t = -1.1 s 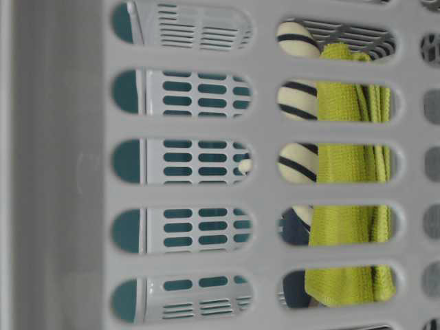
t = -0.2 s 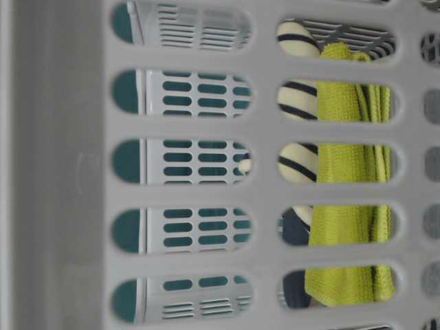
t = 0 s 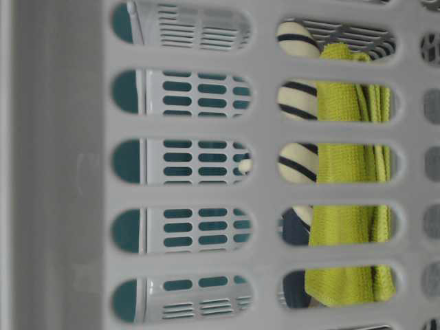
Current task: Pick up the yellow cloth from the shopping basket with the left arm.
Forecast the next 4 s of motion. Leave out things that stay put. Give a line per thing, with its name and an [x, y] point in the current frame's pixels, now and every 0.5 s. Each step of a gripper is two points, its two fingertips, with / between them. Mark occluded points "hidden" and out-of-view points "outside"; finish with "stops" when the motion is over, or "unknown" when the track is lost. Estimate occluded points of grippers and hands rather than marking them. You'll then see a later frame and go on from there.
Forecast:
yellow cloth: [352, 177] [352, 177] [355, 181] [323, 192] hidden hidden hidden hidden hidden
black robot gripper: outside [253, 203]/[237, 195] [384, 203]/[369, 189] [330, 204]/[320, 195] outside outside outside outside outside

